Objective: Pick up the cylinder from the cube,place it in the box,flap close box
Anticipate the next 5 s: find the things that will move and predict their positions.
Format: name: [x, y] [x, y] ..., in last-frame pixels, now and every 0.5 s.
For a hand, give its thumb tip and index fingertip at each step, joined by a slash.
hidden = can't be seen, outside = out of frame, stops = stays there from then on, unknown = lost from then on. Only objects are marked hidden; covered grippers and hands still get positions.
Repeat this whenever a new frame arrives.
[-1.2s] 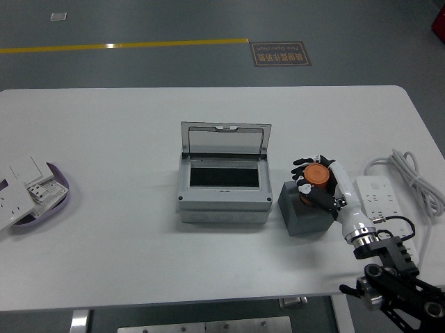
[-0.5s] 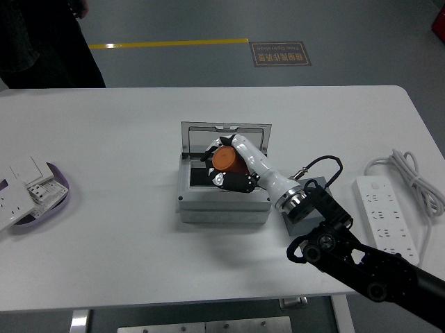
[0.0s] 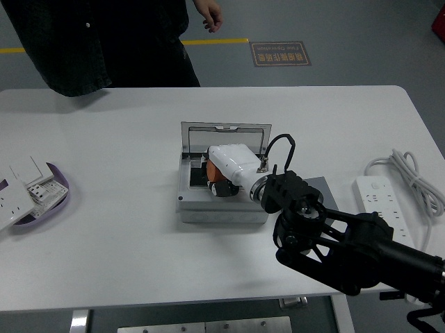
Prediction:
orange cylinder: [221, 171] [226, 173] [231, 179] [234, 180] [229, 179] [207, 178] [207, 178] [212, 178] [217, 178] [222, 178] [222, 178]
transparent hinged box lid: [225, 139] [225, 139] [225, 141] [225, 139] [225, 139] [225, 139] [225, 139] [225, 149] [225, 168] [225, 172] [225, 172]
white and black robot hand: [209, 182]/[202, 160] [216, 182]/[207, 164] [203, 181]/[206, 161] [199, 150]/[203, 131] [202, 122]/[205, 103] [208, 119]/[213, 102] [211, 125]/[216, 110] [207, 147]/[212, 132] [214, 161]/[218, 145] [264, 139]/[264, 121] [349, 105]/[340, 82]
human hand on the left: outside outside outside [184, 124]/[166, 153] [197, 131]/[179, 159] [195, 132]/[179, 159] [197, 129]/[179, 158] [198, 130]/[179, 160] [169, 108]/[152, 135] [114, 58]/[102, 83] outside
human hand on the right: [207, 27]/[212, 31] [247, 103]/[245, 108] [261, 129]/[273, 144] [252, 137]/[276, 154] [248, 171]/[263, 183] [271, 154]/[270, 166] [254, 125]/[270, 160] [254, 128]/[273, 157] [234, 121]/[252, 136] [201, 96]/[208, 106] outside

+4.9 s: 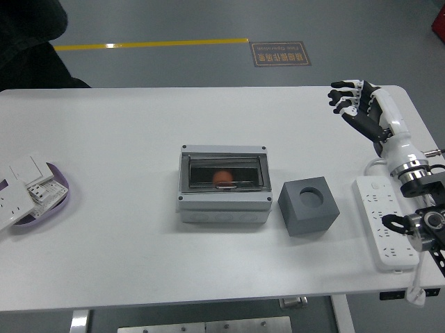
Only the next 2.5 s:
white and black robot hand: [342, 112]/[332, 85] [378, 76]/[375, 69] [379, 92]/[376, 85] [385, 87]/[382, 81] [385, 89]/[382, 82] [377, 92]/[373, 76]

